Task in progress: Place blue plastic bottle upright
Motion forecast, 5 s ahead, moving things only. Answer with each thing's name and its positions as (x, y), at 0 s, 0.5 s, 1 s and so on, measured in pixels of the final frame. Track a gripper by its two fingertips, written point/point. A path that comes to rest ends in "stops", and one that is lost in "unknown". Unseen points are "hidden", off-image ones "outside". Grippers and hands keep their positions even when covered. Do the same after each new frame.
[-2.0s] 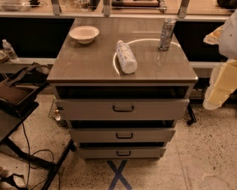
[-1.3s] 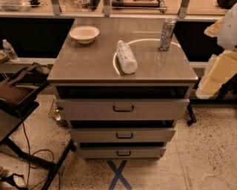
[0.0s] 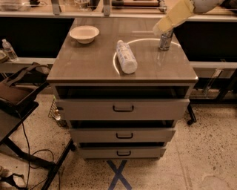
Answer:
robot gripper with yellow fingers: (155, 32)/(189, 0) (147, 31)/(183, 7) (139, 30)/(178, 14) (131, 31)/(172, 20) (123, 34)/(165, 21) (117, 38)/(160, 23) (115, 42)/(157, 29) (111, 44)/(154, 36) (107, 46)/(150, 41) (104, 47)/(146, 44) (102, 49)/(145, 46)

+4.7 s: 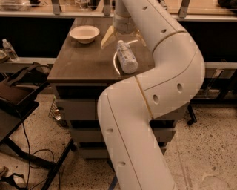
clear plastic bottle with blue label: (127, 57) (127, 57) (127, 57) (127, 57) (127, 57) (127, 57) (127, 56) (127, 55) (127, 51) (134, 37) (141, 24)
robot gripper with yellow fingers: (102, 47)/(145, 45) (102, 50)/(145, 47) (102, 52)/(144, 48) (104, 54)/(147, 52) (110, 57)/(141, 54) (116, 59)/(136, 55) (116, 58)/(135, 54) (116, 56)/(135, 52) (116, 50)/(135, 47) (122, 36)/(141, 31) (127, 20)/(148, 16)

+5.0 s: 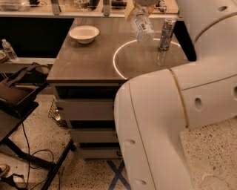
clear plastic bottle with blue label: (141, 24) (141, 21) (140, 19) (139, 19) (136, 24) (133, 27) (129, 27) (125, 27) (121, 29) (119, 30) (117, 32)
robot gripper with yellow fingers: (127, 20)/(148, 16) (126, 16)/(143, 11) (125, 12)/(137, 6) (124, 13)/(133, 6) (122, 21)/(132, 13) (121, 27)/(130, 18) (118, 26)/(127, 18) (115, 26)/(123, 18) (112, 27)/(120, 20) (111, 30)/(119, 22) (109, 33)/(117, 24)

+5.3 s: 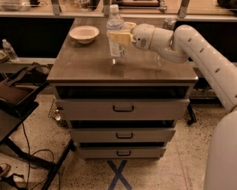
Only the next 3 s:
robot gripper with yellow fingers: (108, 34)/(116, 25) (108, 36)/(117, 27) (108, 37)/(117, 29) stops

